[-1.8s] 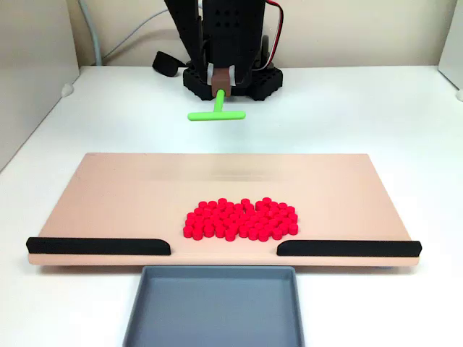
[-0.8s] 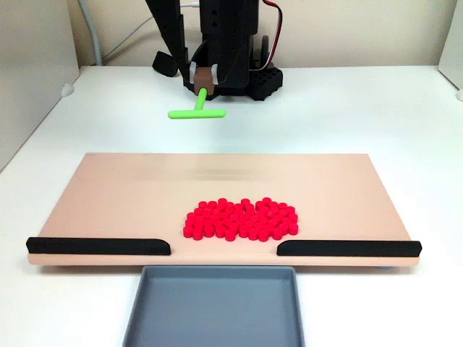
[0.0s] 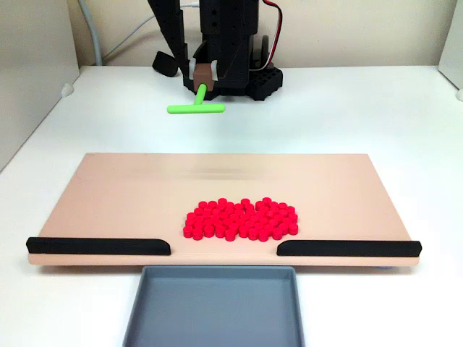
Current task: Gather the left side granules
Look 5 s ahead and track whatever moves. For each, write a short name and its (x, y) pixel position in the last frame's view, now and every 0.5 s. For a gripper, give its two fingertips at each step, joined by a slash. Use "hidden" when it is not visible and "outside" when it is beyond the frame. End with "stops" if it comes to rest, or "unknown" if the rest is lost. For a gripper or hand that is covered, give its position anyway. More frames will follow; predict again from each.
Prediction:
green T-shaped pusher with brown handle: (200, 90) (205, 90) (204, 90) (250, 89) (281, 108) (312, 128) (341, 147) (355, 170) (355, 185) (354, 194) (354, 202)
gripper: (194, 78)/(206, 78) (199, 78)/(211, 78) (207, 77)/(218, 79) (260, 75)/(270, 78) (301, 86)/(309, 90) (336, 114)/(343, 119) (367, 134)/(373, 140) (382, 161)/(387, 168) (380, 172)/(385, 179) (386, 185)/(391, 192) (385, 193)/(390, 200)

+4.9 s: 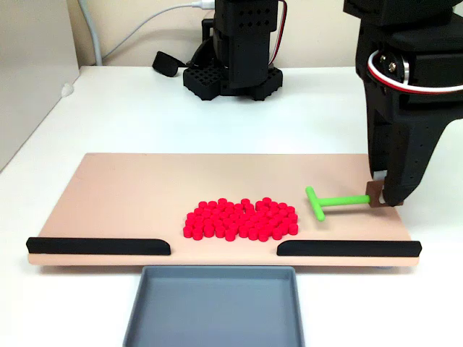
green T-shaped pusher with brown handle: (354, 201) (352, 209) (350, 216) (349, 216) (343, 218) (334, 218) (329, 219) (323, 219) (314, 219) (310, 220) (310, 218)
pile of red granules: (241, 220) (241, 220) (241, 220) (241, 220) (241, 220) (239, 220) (237, 220) (234, 221) (231, 221) stops
gripper: (385, 188)/(389, 196) (382, 199)/(387, 207) (376, 207)/(380, 215) (374, 209)/(378, 217) (365, 211)/(368, 219) (357, 211)/(360, 219) (351, 212)/(353, 220) (343, 214)/(345, 223) (332, 215)/(334, 223) (328, 215)/(330, 224) (334, 214)/(337, 222)

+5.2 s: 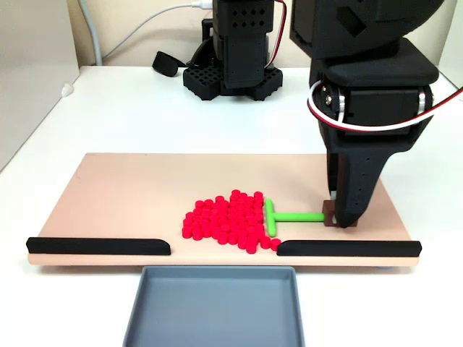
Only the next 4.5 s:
green T-shaped pusher with brown handle: (311, 217) (339, 186) (304, 128) (269, 93) (233, 95) (205, 96) (209, 96) (217, 96) stops
gripper: (343, 210)/(346, 218) (369, 176)/(373, 183) (324, 89)/(332, 94) (266, 81)/(277, 83) (193, 81)/(205, 81) (201, 85)/(213, 86) (207, 85)/(220, 86) (211, 85)/(224, 86) (213, 85)/(226, 86) (209, 86)/(221, 86)

